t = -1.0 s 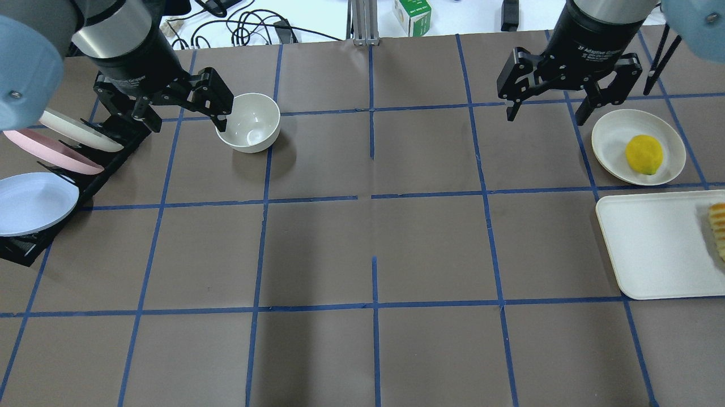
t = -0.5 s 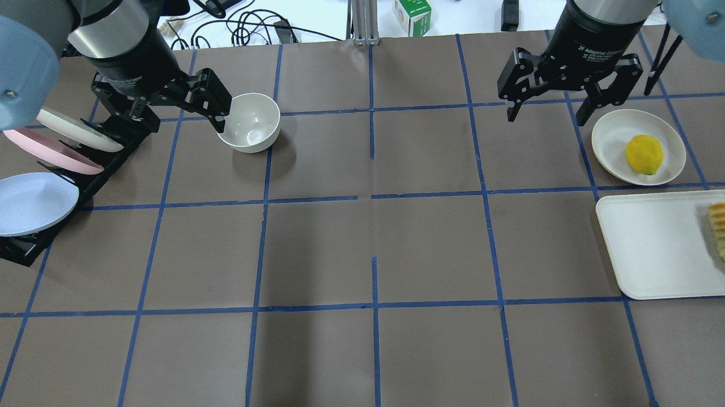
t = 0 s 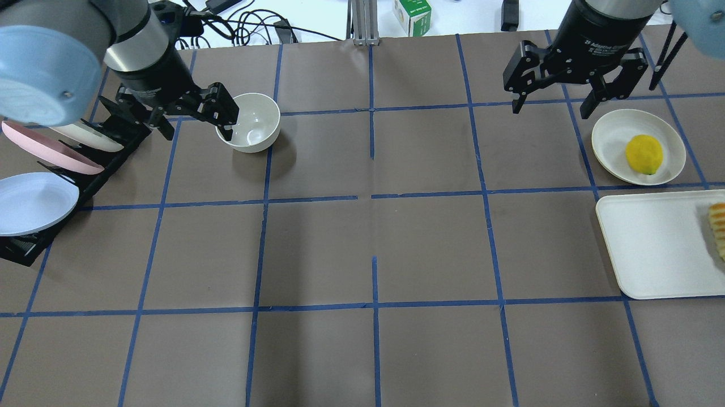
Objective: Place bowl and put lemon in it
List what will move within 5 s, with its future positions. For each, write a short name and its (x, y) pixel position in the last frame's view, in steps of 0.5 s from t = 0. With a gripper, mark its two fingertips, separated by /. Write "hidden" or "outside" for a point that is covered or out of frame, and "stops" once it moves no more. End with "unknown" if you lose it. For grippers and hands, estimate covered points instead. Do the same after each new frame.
white bowl: (249, 122) (249, 122) (249, 122) (249, 122) (250, 123) (252, 125) (273, 126) (352, 157) (372, 174) stops
yellow lemon: (643, 154) (643, 154) (643, 154) (643, 154) (643, 154) (643, 154) (647, 154) (651, 140) (618, 126) (558, 121) (483, 126)
robot's left gripper: (180, 135)/(231, 136) (196, 121)/(237, 121) (201, 126)/(237, 126) (214, 133)/(242, 132) (218, 134)/(231, 133) (228, 134)/(228, 134) (252, 131)/(252, 131) (325, 169)/(325, 169) (343, 184)/(343, 184) (340, 184)/(342, 184) (283, 154)/(321, 148)
robot's right gripper: (518, 108)/(581, 113) (578, 98)/(636, 100) (634, 113)/(683, 109) (650, 132)/(693, 129) (637, 140)/(680, 142) (624, 151)/(664, 154) (630, 157)/(658, 159) (635, 142)/(665, 142) (602, 127)/(634, 128) (538, 122)/(572, 124) (469, 127)/(502, 127)

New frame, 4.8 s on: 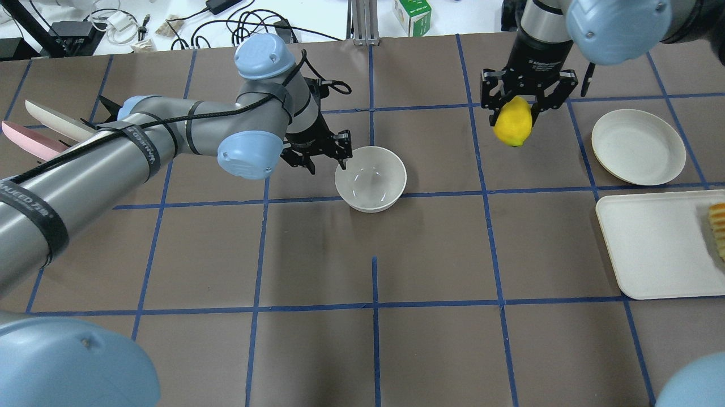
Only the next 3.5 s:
yellow lemon: (513, 121) (440, 132) (414, 150) (393, 168) (372, 186) stops
robot's left gripper: (317, 171)/(341, 167) (231, 136)/(276, 134) (179, 127)/(231, 131) (175, 130)/(230, 133) (169, 129)/(225, 131) (168, 131)/(225, 133) (168, 128)/(224, 131) (165, 124)/(222, 127)
robot's right gripper: (495, 124)/(528, 125) (426, 133)/(458, 135) (369, 156)/(398, 158) (357, 172)/(385, 174) (355, 187)/(381, 189) (355, 188)/(384, 191) (364, 165)/(407, 168) (446, 120)/(497, 127)

